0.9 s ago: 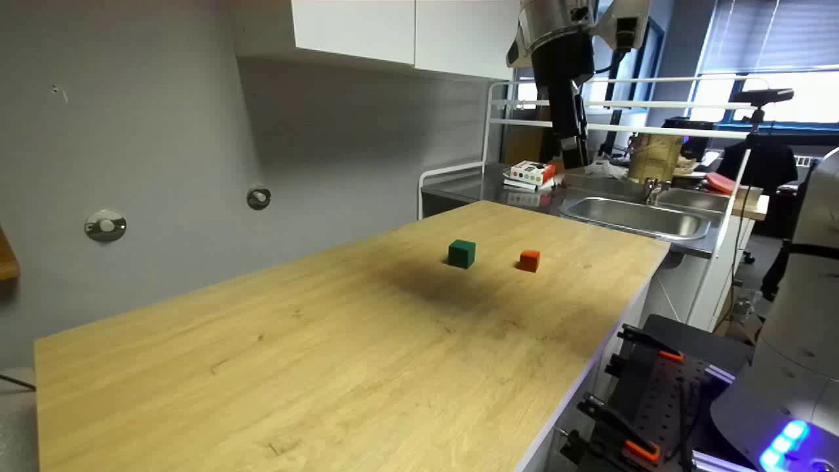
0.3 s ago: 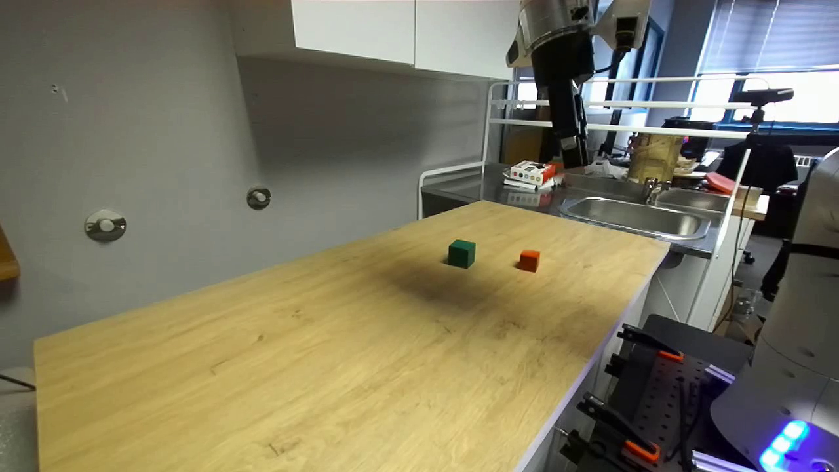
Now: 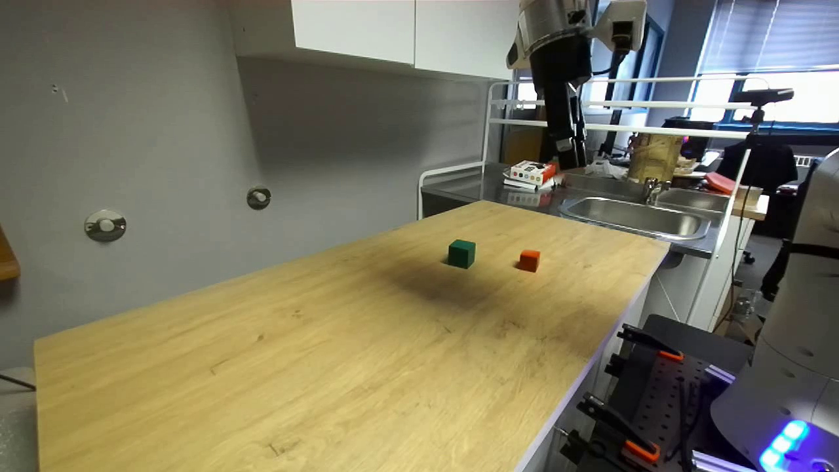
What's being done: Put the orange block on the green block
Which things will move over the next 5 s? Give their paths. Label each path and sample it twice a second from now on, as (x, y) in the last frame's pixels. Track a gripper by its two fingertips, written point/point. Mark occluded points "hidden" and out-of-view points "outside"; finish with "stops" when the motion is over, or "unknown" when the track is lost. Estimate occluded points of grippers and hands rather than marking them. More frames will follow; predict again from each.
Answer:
orange block: (528, 261) (528, 261) (528, 261) (528, 261) (528, 261) (528, 261) (528, 261) (517, 243) (492, 214) (474, 218) (465, 226)
gripper: (578, 167)/(570, 169) (561, 183)/(540, 184) (556, 216)/(528, 216) (552, 240)/(519, 237) (554, 247)/(519, 243) (550, 255)/(514, 252) (539, 265)/(518, 264) (527, 249)/(510, 248) (501, 219)/(484, 219) (480, 219)/(464, 220) (474, 229)/(458, 231)

